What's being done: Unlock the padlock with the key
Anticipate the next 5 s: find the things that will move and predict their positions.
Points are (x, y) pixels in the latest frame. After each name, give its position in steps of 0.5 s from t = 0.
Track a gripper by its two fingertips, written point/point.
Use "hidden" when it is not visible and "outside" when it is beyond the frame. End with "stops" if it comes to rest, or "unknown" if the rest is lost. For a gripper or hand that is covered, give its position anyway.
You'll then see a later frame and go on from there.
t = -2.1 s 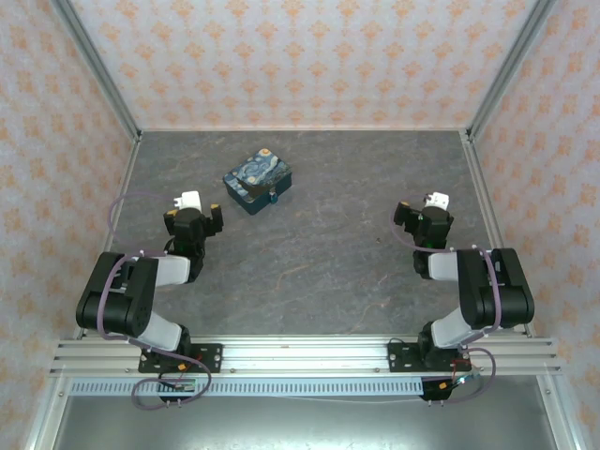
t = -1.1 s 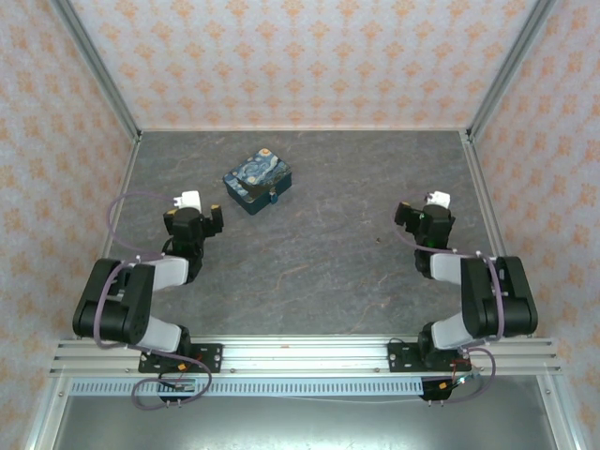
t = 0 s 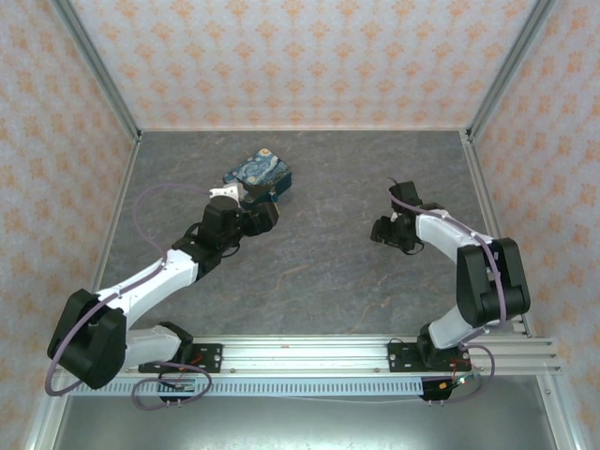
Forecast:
small metal key: hidden hidden hidden hidden hidden hidden (332, 198) (330, 177) (331, 182) stops
robot's left gripper: (243, 214)/(272, 207) (245, 211)/(274, 204) (245, 211)/(274, 204) (244, 211)/(273, 204) (248, 207)/(276, 198) (275, 213)/(292, 193) (286, 187)/(304, 181) (305, 177)/(325, 207) (325, 177)/(336, 201) (330, 184)/(333, 191) (330, 187)/(331, 189)
robot's right gripper: (377, 237)/(394, 242) (375, 239)/(387, 243) (377, 241)/(383, 243) (378, 238)/(378, 238) (375, 229)/(375, 229) (353, 212)/(353, 212) (335, 194)/(335, 194) (333, 170)/(334, 170) (334, 180)/(335, 180) stops

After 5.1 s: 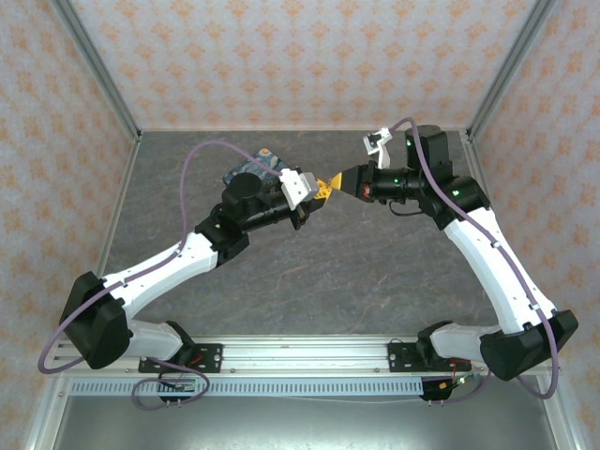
small metal key: (331, 186) (324, 199) (302, 227) hidden hidden (300, 232) (310, 232) (327, 230) (342, 223) (351, 223) (354, 224)
robot's left gripper: (331, 188)/(331, 189) (324, 204)/(324, 204) (300, 226)/(300, 226) (292, 232)/(292, 232) (294, 232)/(294, 232) (293, 233)/(293, 233) (292, 232)/(293, 235) (249, 188)/(276, 213) (244, 155)/(278, 154) (264, 166)/(294, 164) (272, 165)/(299, 166)
robot's right gripper: (334, 184)/(334, 184) (337, 188)/(345, 189) (340, 229)/(348, 209) (313, 239)/(315, 222) (302, 234)/(304, 219) (301, 228)/(301, 227) (303, 230)/(303, 230) (330, 224)/(330, 224) (344, 216)/(345, 216) (353, 220)/(354, 220) (356, 222)/(356, 222)

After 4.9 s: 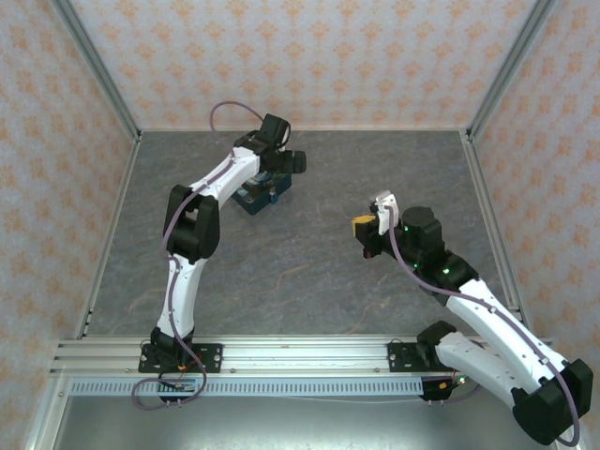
small metal key: (352, 224) (360, 223) (368, 222) (356, 219) (324, 217) (311, 216) (315, 212) (319, 209) stops
blue Starry Night box: (257, 181) (267, 194) (298, 218) (298, 219) (298, 219) (298, 219) (300, 218) (302, 217) (303, 217) stops
small blue padlock: (273, 197) (275, 212) (278, 236) (278, 235) (278, 235) (278, 235) hidden hidden hidden hidden hidden
robot's left gripper: (271, 165)/(299, 164) (282, 180)/(307, 185) (306, 220)/(326, 231) (296, 198)/(320, 208) (239, 227)/(264, 224) (241, 228)/(265, 225) (259, 231)/(280, 232) (275, 233)/(292, 236) (276, 234)/(290, 239) (282, 231)/(293, 235) (287, 232)/(295, 235)
robot's right gripper: (355, 221)/(355, 221) (363, 223)/(364, 223) (374, 224)/(374, 224) (359, 222)/(360, 222) (324, 224)/(325, 224) (313, 218)/(313, 218) (319, 215)/(319, 215) stops

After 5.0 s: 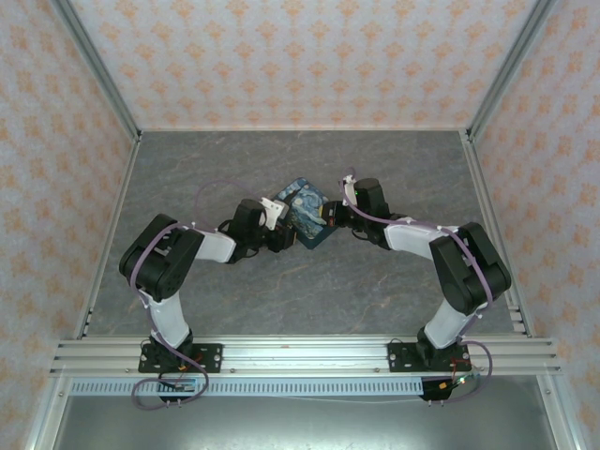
small metal key: (320, 208) (322, 208) (330, 213) (334, 241) (334, 236) (333, 232) (331, 232) (329, 230) stops
blue Starry Night box: (306, 213) (309, 213) (314, 215) (322, 210) stops
robot's left gripper: (287, 232)/(295, 235) (291, 232)/(296, 234) (302, 242)/(306, 242) (318, 235)/(321, 233) (323, 233)/(325, 230) (322, 227)/(324, 225) stops
robot's right gripper: (321, 211)/(321, 211) (322, 210)/(322, 210) (335, 213)/(335, 213) (337, 245)/(338, 245) (337, 237)/(337, 237) (337, 234)/(337, 233) (335, 234)/(335, 234) (333, 232)/(334, 232) (332, 231)/(332, 231) stops

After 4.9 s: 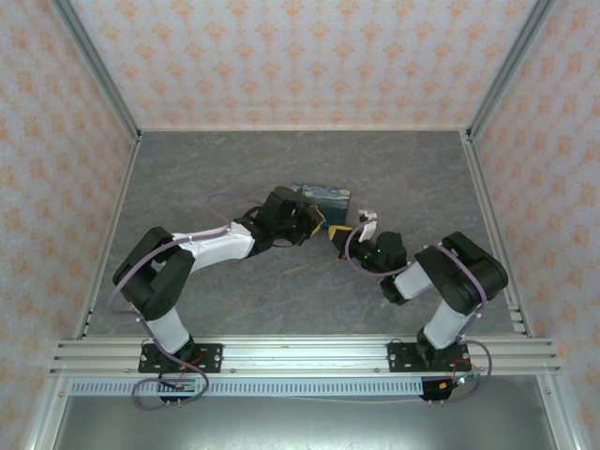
small metal key: (328, 227) (327, 224) (325, 222) (323, 220) (322, 217) (326, 226) (325, 233) (321, 233) (319, 233) stops
robot's left gripper: (321, 223)/(323, 221) (320, 222)/(322, 219) (320, 220)/(322, 218) (319, 219)/(320, 217) (319, 217)/(321, 214) (323, 225)/(325, 223) (319, 242)/(327, 233) (303, 232)/(313, 220) (307, 234)/(313, 224) stops
robot's right gripper: (331, 228)/(331, 228) (330, 227)/(330, 227) (329, 225)/(329, 225) (326, 223)/(326, 223) (323, 219)/(323, 219) (328, 229)/(328, 229) (327, 235)/(327, 236) (323, 237)/(323, 237) stops

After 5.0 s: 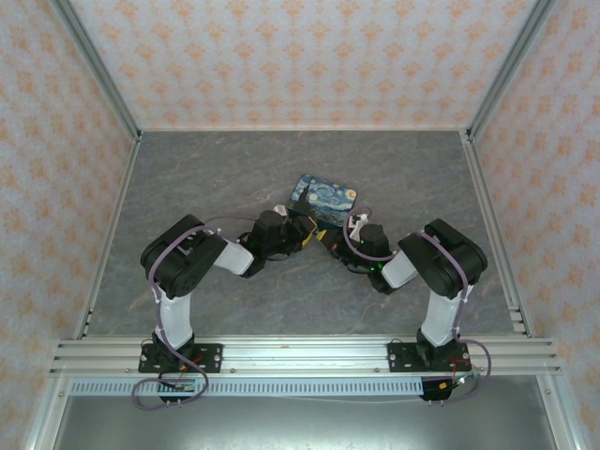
robot's right gripper: (319, 236)/(319, 236) (319, 236)/(319, 237) (320, 230)/(325, 236) (330, 222)/(347, 222) (330, 235)/(352, 215) (333, 256)/(347, 232) (331, 252)/(340, 235) (323, 245)/(330, 233) (323, 244)/(328, 235) (324, 238)/(325, 237) (324, 237)/(325, 237)

